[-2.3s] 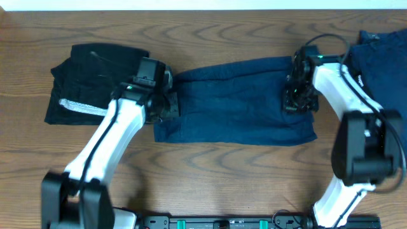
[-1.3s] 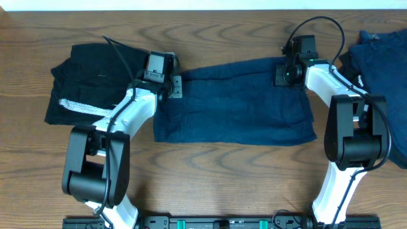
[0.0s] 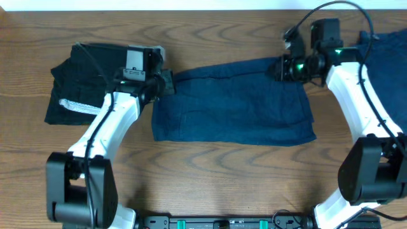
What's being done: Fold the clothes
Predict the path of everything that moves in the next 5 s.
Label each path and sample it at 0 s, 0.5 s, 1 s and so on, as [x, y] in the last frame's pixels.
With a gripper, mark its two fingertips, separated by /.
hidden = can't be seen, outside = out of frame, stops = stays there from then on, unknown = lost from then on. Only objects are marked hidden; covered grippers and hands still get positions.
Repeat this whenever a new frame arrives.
navy blue shorts: [237, 104] [237, 103] [237, 103] [238, 101] [241, 98] [242, 97] [242, 97] [242, 97] [242, 97] [242, 97] [237, 94]
robot's left gripper: [171, 82]/[172, 81] [187, 89]/[187, 89] [180, 89]/[181, 89] [180, 87]/[181, 87] [175, 72]/[176, 72] [148, 93]/[161, 89] [146, 107]/[166, 102] [152, 112]/[172, 107] [163, 112]/[175, 108] [170, 111]/[171, 111] [168, 90]/[168, 89]
robot's right gripper: [265, 75]/[265, 75] [249, 113]/[249, 113] [266, 120]/[266, 120] [284, 106]/[284, 106] [290, 95]/[290, 95] [281, 68]/[293, 70] [267, 61]/[274, 61] [254, 66]/[260, 66] [247, 70]/[252, 69] [246, 73]/[249, 72] [240, 87]/[240, 87]

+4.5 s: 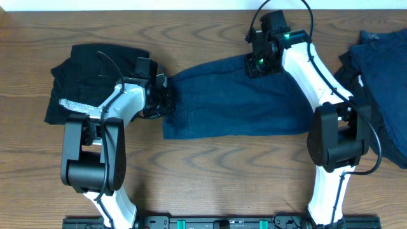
navy blue shorts: [242, 97] [237, 94] [232, 90] [228, 86] [228, 86] [229, 87] [232, 89] [234, 90] [235, 91] [235, 90] [248, 102]
robot's left gripper: [170, 111]/[171, 111] [168, 90]/[168, 89] [167, 79]/[167, 78] [166, 75]/[167, 75] [166, 75]/[167, 75] [166, 75]/[167, 75] [169, 80]/[170, 80] [159, 100]/[165, 99] [156, 94]/[169, 91] [166, 85]/[172, 84] [170, 108]/[174, 107]
robot's right gripper: [246, 73]/[249, 72] [240, 87]/[240, 87] [226, 98]/[226, 98] [216, 112]/[216, 112] [228, 70]/[228, 70] [217, 75]/[217, 75] [226, 78]/[229, 79] [259, 75]/[263, 76] [266, 72]/[268, 72] [268, 87]/[268, 87] [290, 111]/[290, 111]

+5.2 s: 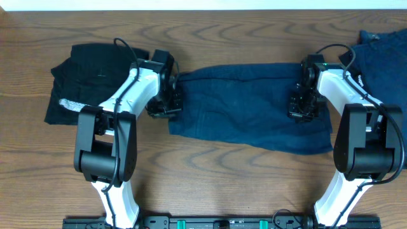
navy blue shorts: [253, 106] [253, 108] [253, 108] [253, 108] [253, 108] [253, 108] [253, 108] [253, 105] [253, 99] [252, 90] [252, 81]
robot's left gripper: [172, 117]/[173, 117] [174, 89]/[178, 88] [136, 78]/[149, 75] [136, 83]/[149, 80] [136, 84]/[149, 80] [136, 84]/[149, 80] [136, 83]/[149, 80] [136, 83]/[149, 80] [136, 83]/[149, 80] [150, 89]/[161, 86] [171, 93]/[179, 92]
robot's right gripper: [297, 122]/[297, 122] [299, 91]/[307, 93] [277, 57]/[295, 47] [251, 85]/[262, 69] [244, 93]/[250, 82] [245, 93]/[250, 82] [247, 90]/[247, 90] [247, 80]/[247, 80] [248, 70]/[248, 70] [243, 73]/[243, 73] [241, 63]/[241, 63]

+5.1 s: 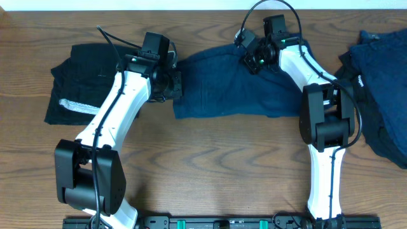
navy blue shorts: [252, 80] [250, 71] [249, 67] [248, 65] [248, 62] [249, 60] stops
robot's left gripper: [172, 93]/[180, 92] [200, 83]/[202, 83] [241, 91]/[241, 91] [247, 92]/[248, 92] [248, 92]/[249, 93] [251, 88]/[251, 89] [251, 80]/[252, 81] [248, 83]/[248, 83] stops
robot's right gripper: [240, 60]/[240, 60] [238, 51]/[238, 51] [240, 45]/[240, 45] [240, 46]/[240, 46] [241, 42]/[241, 42] [242, 40]/[242, 40] [242, 41]/[242, 41] [243, 42]/[243, 42] [243, 37]/[243, 37] [243, 36]/[243, 36] [233, 42]/[256, 30]

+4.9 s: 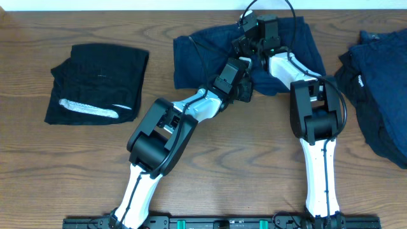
navy blue shorts: [249, 57] [249, 57] [249, 58] [247, 64] [245, 76] [251, 95] [256, 111] [256, 111] [256, 111] [255, 108] [255, 106]
robot's left gripper: [248, 83]/[249, 84] [238, 60]/[241, 61] [203, 74]/[206, 74] [203, 79]/[206, 79] [197, 108]/[200, 108] [179, 111]/[182, 111] [167, 101]/[185, 102] [166, 95]/[185, 95] [173, 103]/[190, 104] [171, 108]/[191, 109] [179, 109]/[189, 110]
robot's right gripper: [233, 41]/[255, 29] [249, 32]/[275, 22] [277, 80]/[277, 80] [277, 86]/[277, 86] [276, 101]/[276, 101] [277, 140]/[277, 140] [287, 112]/[294, 113] [261, 100]/[270, 100] [257, 110]/[261, 111] [253, 101]/[255, 100] [250, 99]/[255, 98]

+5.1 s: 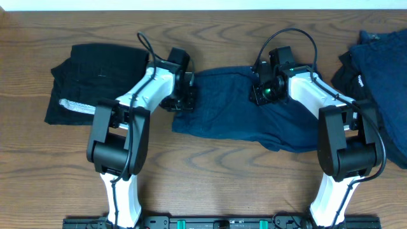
navy blue shorts: [255, 106] [256, 106] [254, 105] [252, 103] [250, 102] [246, 100] [243, 99] [241, 98] stops
robot's left gripper: [182, 110]/[191, 111] [186, 111]/[187, 111] [177, 109]/[188, 110] [184, 110]/[185, 110] [181, 89]/[182, 89] [181, 84]/[182, 84] stops
robot's right gripper: [250, 99]/[255, 98] [250, 99]/[255, 98] [250, 99]/[256, 98] [251, 98]/[256, 98] [255, 98]/[255, 98] [229, 121]/[229, 121] [232, 116]/[232, 116] [236, 98]/[236, 98] [230, 93]/[230, 93] [237, 71]/[237, 71] [232, 69]/[232, 69]

